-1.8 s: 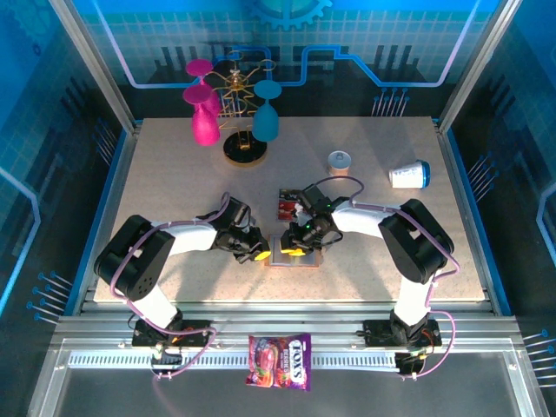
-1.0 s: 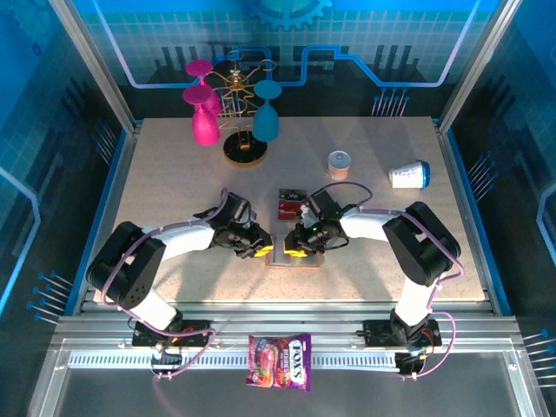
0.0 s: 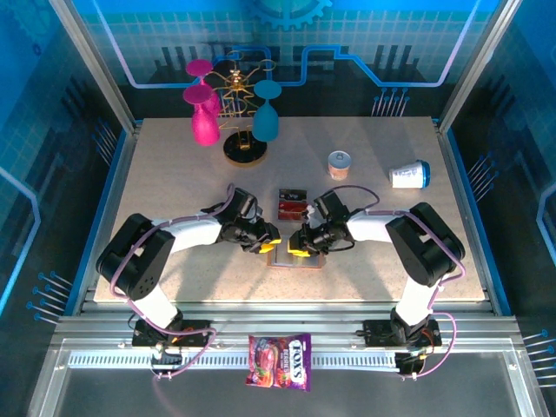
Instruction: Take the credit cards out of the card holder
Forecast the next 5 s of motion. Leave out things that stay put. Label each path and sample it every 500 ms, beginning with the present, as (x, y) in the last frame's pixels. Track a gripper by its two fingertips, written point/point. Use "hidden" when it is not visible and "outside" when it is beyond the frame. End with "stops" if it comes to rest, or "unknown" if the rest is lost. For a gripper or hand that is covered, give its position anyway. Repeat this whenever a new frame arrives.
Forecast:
robot's left gripper: (273, 246)/(280, 241) (275, 247)/(282, 241) (276, 251)/(284, 245) (280, 248)/(285, 244) (280, 248)/(286, 243) (285, 242)/(292, 236) (299, 242)/(309, 236) (304, 245)/(316, 238) (304, 245)/(316, 238) (290, 244)/(302, 236) (276, 246)/(286, 239)
robot's right gripper: (289, 250)/(294, 252) (290, 250)/(294, 252) (290, 249)/(294, 252) (291, 249)/(295, 252) (291, 248)/(295, 251) (300, 241)/(305, 243) (320, 228)/(325, 231) (325, 230)/(330, 234) (325, 231)/(330, 235) (315, 236)/(320, 239) (298, 241)/(303, 244)

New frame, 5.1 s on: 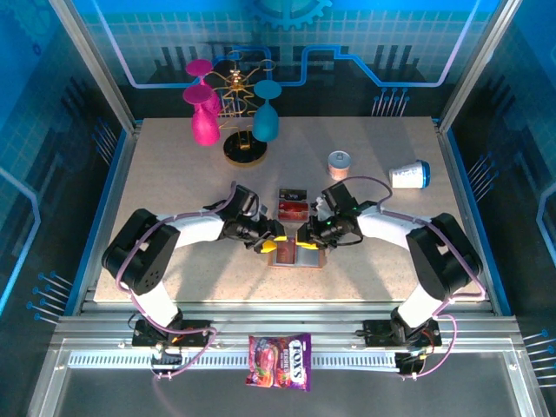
robot's left gripper: (276, 246)/(285, 239) (278, 247)/(282, 243) (278, 247)/(281, 245) (279, 246)/(281, 243) (278, 248)/(280, 246) stops

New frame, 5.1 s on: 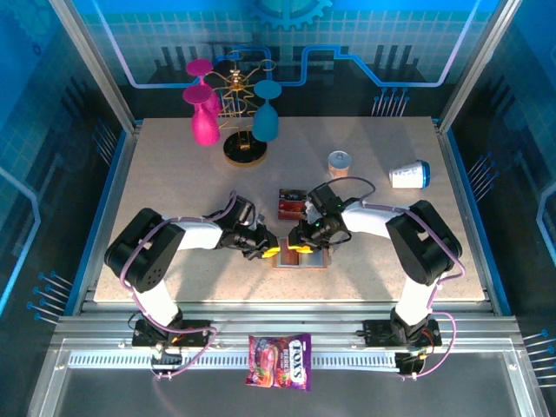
red credit card: (290, 251) (292, 251) (294, 251) (294, 251) (294, 251) (294, 251) (294, 251) (297, 251) (303, 251) (307, 252) (308, 253)
robot's right gripper: (290, 247)/(298, 250) (291, 247)/(300, 250) (293, 245)/(302, 248) (296, 244)/(304, 247) (296, 242)/(303, 245) (298, 247)/(304, 250) (299, 248)/(302, 250) (302, 248)/(304, 249) (311, 246)/(313, 247) (315, 248)/(316, 249) (314, 248)/(317, 250)

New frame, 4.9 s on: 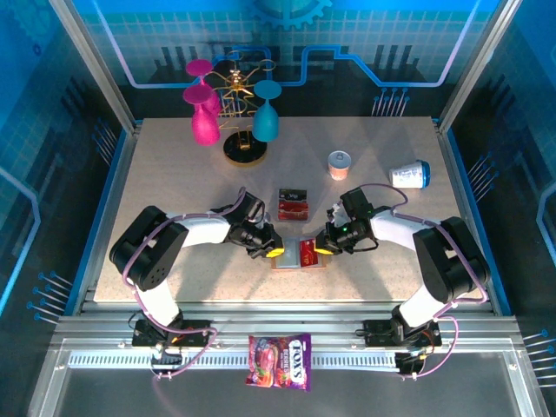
red credit card: (308, 253) (306, 253) (305, 252) (305, 248) (306, 237) (303, 224) (299, 211) (296, 198) (295, 202) (293, 206) (293, 207)
robot's left gripper: (280, 252)/(282, 251) (279, 251)/(282, 249) (277, 247)/(280, 245) (276, 244)/(279, 242) (271, 237)/(274, 234) (263, 235)/(266, 232) (258, 230)/(261, 227) (256, 227)/(258, 224) stops
robot's right gripper: (315, 248)/(317, 250) (311, 249)/(314, 250) (309, 251)/(312, 252) (310, 250)/(311, 251) (311, 236)/(312, 236) (315, 219)/(315, 219) (308, 205)/(308, 205) (301, 196)/(301, 196) (297, 201)/(297, 200) stops

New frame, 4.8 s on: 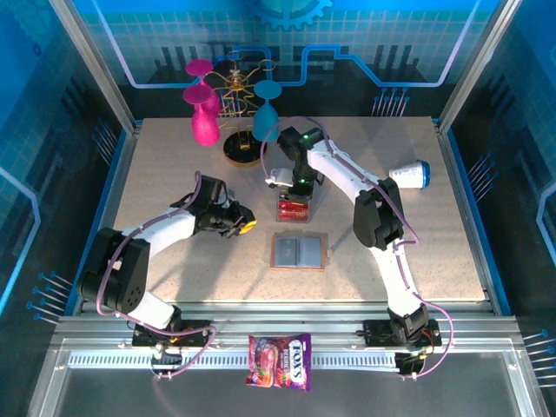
robot's left gripper: (252, 225)/(255, 222) (259, 230)/(262, 227) (269, 235)/(272, 232) (270, 247)/(272, 245) (271, 250)/(272, 249) (273, 251)/(273, 250) (274, 252)/(274, 252) (274, 253)/(275, 252) (274, 252)/(275, 251) (277, 248)/(280, 245) (282, 250)/(288, 247)
robot's right gripper: (298, 203)/(298, 198) (300, 205)/(301, 200) (296, 225)/(299, 222) (289, 237)/(290, 237) (285, 244)/(287, 244) (284, 246)/(287, 247) (284, 250)/(289, 251) (285, 252)/(292, 253) (287, 252)/(293, 254) stops

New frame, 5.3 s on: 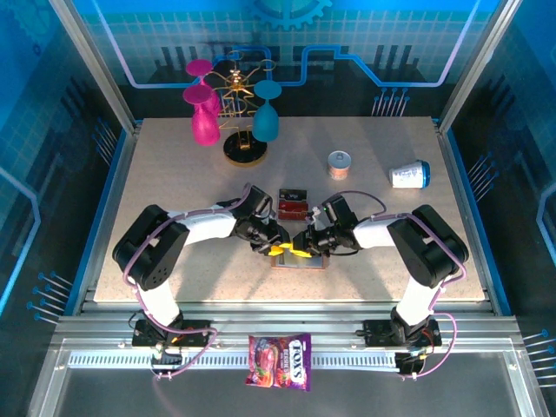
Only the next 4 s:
robot's left gripper: (282, 251)/(289, 247) (282, 251)/(288, 247) (284, 249)/(288, 246) (287, 243)/(293, 239) (294, 238)/(301, 233) (305, 241)/(317, 234) (309, 247)/(322, 242) stops
robot's right gripper: (291, 249)/(294, 252) (290, 250)/(294, 252) (291, 250)/(295, 252) (299, 238)/(303, 240) (310, 229)/(314, 231) (318, 224)/(323, 226) (320, 223)/(325, 226) (324, 223)/(329, 226) (341, 220)/(346, 223)

